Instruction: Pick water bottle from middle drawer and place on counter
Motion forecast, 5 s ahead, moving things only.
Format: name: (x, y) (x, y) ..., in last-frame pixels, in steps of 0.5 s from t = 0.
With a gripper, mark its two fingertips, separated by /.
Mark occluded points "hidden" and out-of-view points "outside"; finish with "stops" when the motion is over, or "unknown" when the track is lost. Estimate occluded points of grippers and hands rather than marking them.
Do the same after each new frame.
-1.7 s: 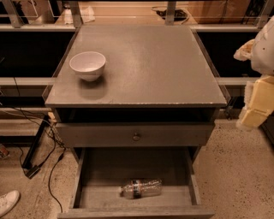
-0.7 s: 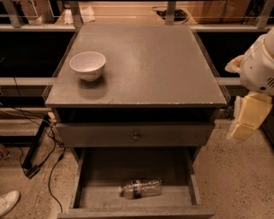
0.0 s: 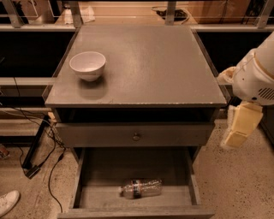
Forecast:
robot gripper with yellow fingers: (226, 147)/(218, 80) (221, 168)/(207, 98) (219, 179)/(202, 108) (211, 184)/(196, 116) (190, 187)/(181, 125) (189, 192)/(179, 129) (181, 198)/(171, 135) (172, 203)/(162, 141) (165, 209)/(159, 147) (160, 203)/(156, 144) (158, 200)/(155, 144)

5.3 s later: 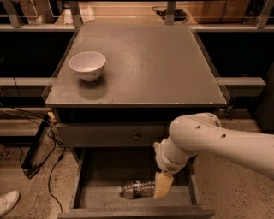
robot gripper with yellow fingers: (158, 198)/(155, 145) (148, 203)/(146, 151) (142, 204)/(140, 155) (140, 205)/(140, 156) (140, 203)/(140, 155) (143, 205)/(144, 159) (147, 206)/(149, 161) (146, 206)/(147, 161) (142, 207)/(144, 162) (140, 203)/(142, 160) (142, 203)/(144, 161)

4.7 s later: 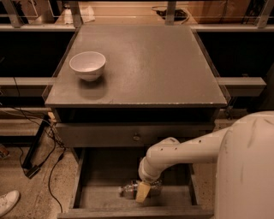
clear plastic water bottle: (141, 189) (141, 189) (141, 189) (141, 189) (141, 189) (141, 187) (140, 186) (141, 186) (145, 185) (148, 181) (150, 179)
robot gripper with yellow fingers: (139, 202)/(142, 160) (144, 204)/(146, 162) (145, 206)/(146, 164) (142, 206)/(144, 165) (141, 204)/(143, 167) (140, 198)/(141, 174) (139, 195)/(141, 177) (140, 195)/(141, 179) (143, 194)/(144, 177) (146, 190)/(147, 173) (147, 187)/(148, 171)

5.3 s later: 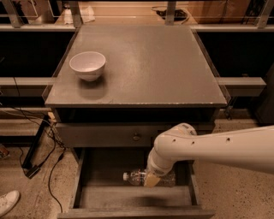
clear plastic water bottle: (150, 178) (157, 175) (163, 172) (163, 169) (166, 162) (169, 155) (171, 147) (176, 136) (178, 130) (182, 122) (188, 110)
robot gripper with yellow fingers: (147, 187)/(149, 170) (153, 184)/(155, 166) (159, 181)/(161, 163) (159, 179)/(161, 160) (162, 172)/(165, 153) (164, 164)/(167, 145) (166, 157)/(170, 138) (170, 146)/(174, 126) (173, 140)/(177, 120) (176, 132)/(181, 111) (180, 119)/(187, 99)

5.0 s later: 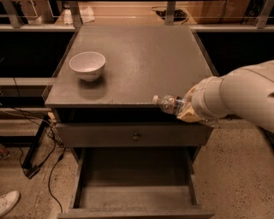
clear plastic water bottle: (188, 110) (192, 102) (196, 94) (196, 76) (194, 64) (192, 61) (185, 51) (185, 51) (178, 53) (174, 50) (173, 49)
robot gripper with yellow fingers: (180, 119)/(187, 99) (184, 111)/(191, 91) (188, 103)/(196, 84) (188, 85)/(197, 66) (184, 72)/(194, 53) (181, 68)/(192, 51) (174, 58)/(187, 42) (173, 58)/(186, 42) (167, 59)/(180, 44) (162, 57)/(175, 42) (161, 56)/(174, 41)

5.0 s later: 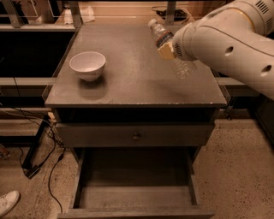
clear plastic water bottle: (173, 49) (182, 50) (188, 48) (188, 48) (182, 48) (187, 46) (190, 42) (195, 43) hidden hidden hidden
robot gripper with yellow fingers: (161, 56)/(174, 41) (169, 54)/(184, 42) (175, 50)/(191, 41) (176, 50)/(192, 42) (170, 49)/(188, 42) (174, 47)/(193, 41) (178, 44)/(197, 40) (184, 43)/(204, 41) (188, 43)/(208, 43) (191, 44)/(211, 44) (194, 44)/(214, 44)

